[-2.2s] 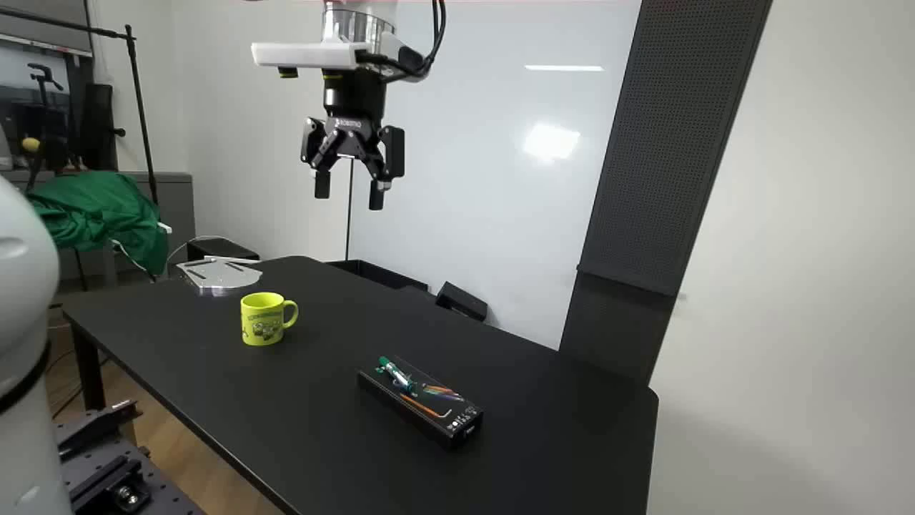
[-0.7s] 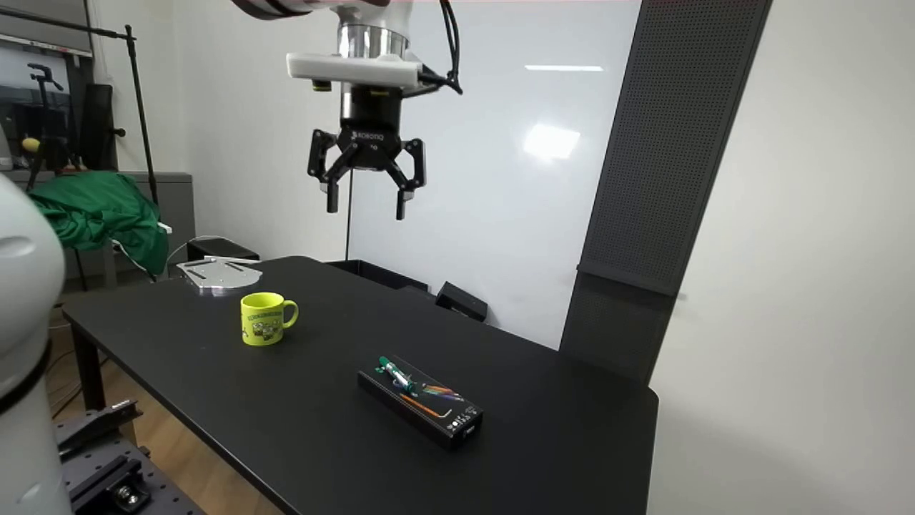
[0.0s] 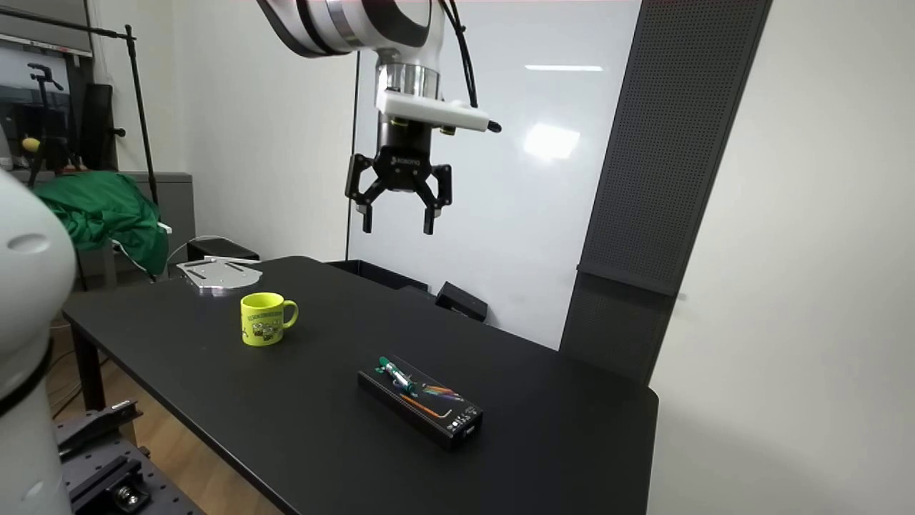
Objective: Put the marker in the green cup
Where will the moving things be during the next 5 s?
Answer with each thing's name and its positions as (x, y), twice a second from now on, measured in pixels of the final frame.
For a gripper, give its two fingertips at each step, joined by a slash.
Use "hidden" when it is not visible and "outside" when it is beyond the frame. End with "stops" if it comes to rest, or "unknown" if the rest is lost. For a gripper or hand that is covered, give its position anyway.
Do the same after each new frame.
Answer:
gripper: (427, 232)/(371, 232) (428, 231)/(373, 231) (435, 228)/(383, 231) (441, 242)/(402, 250) (441, 281)/(408, 287) (444, 301)/(412, 307) (433, 315)/(401, 320) (416, 347)/(383, 353) (416, 359)/(383, 368) (414, 365)/(385, 374) (409, 375)/(396, 379)

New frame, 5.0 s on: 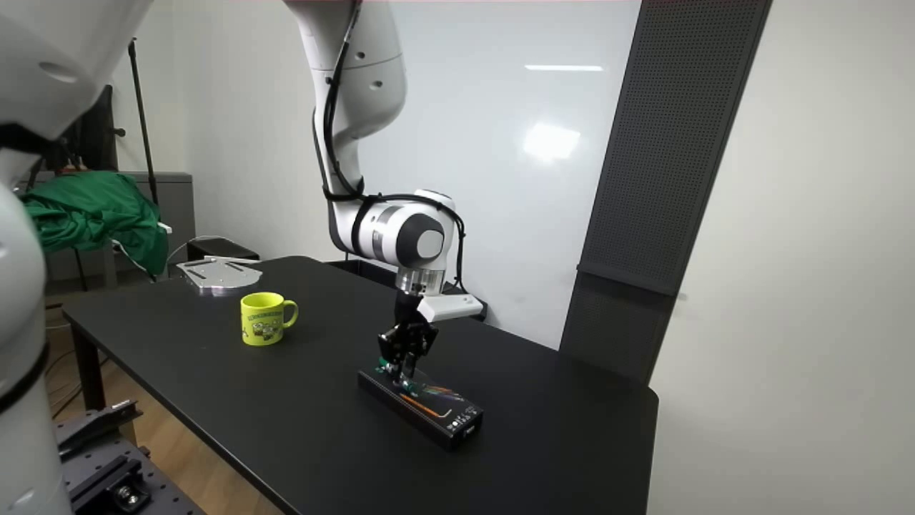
green and white marker: (397, 376) (407, 368) (398, 341) (362, 306) (315, 278) (301, 268) (288, 263) (276, 259) (278, 259) (275, 262) (265, 266)
gripper: (409, 375)/(396, 379) (421, 373)/(413, 375) (413, 343)/(405, 345) (373, 308)/(366, 310) (326, 286)/(319, 287) (310, 278)/(304, 279) (301, 273)/(297, 273) (283, 271)/(279, 272) (286, 272)/(282, 273) (283, 275)/(279, 275) (272, 278)/(268, 279)

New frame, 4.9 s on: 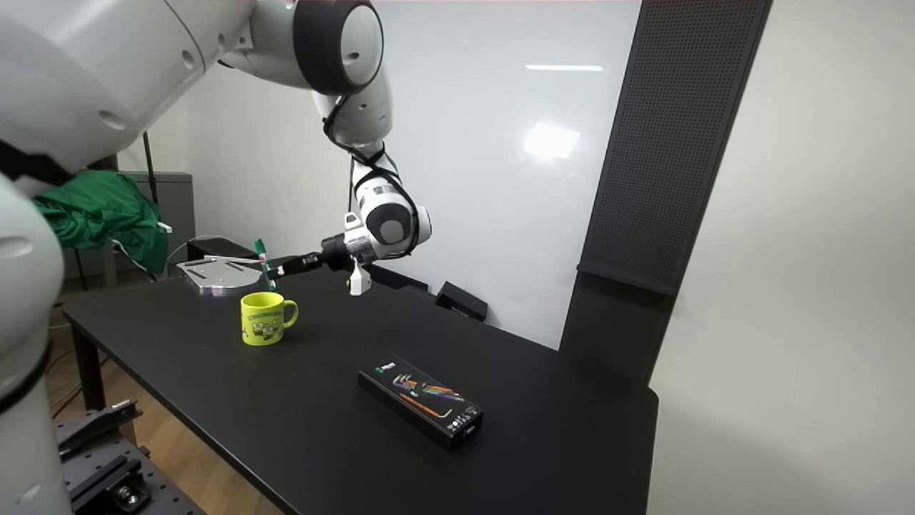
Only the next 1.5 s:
green and white marker: (266, 265) (260, 272) (259, 287) (257, 308)
gripper: (273, 277)/(269, 278) (268, 283)/(265, 284) (265, 289)/(262, 291) (261, 293)/(255, 299)

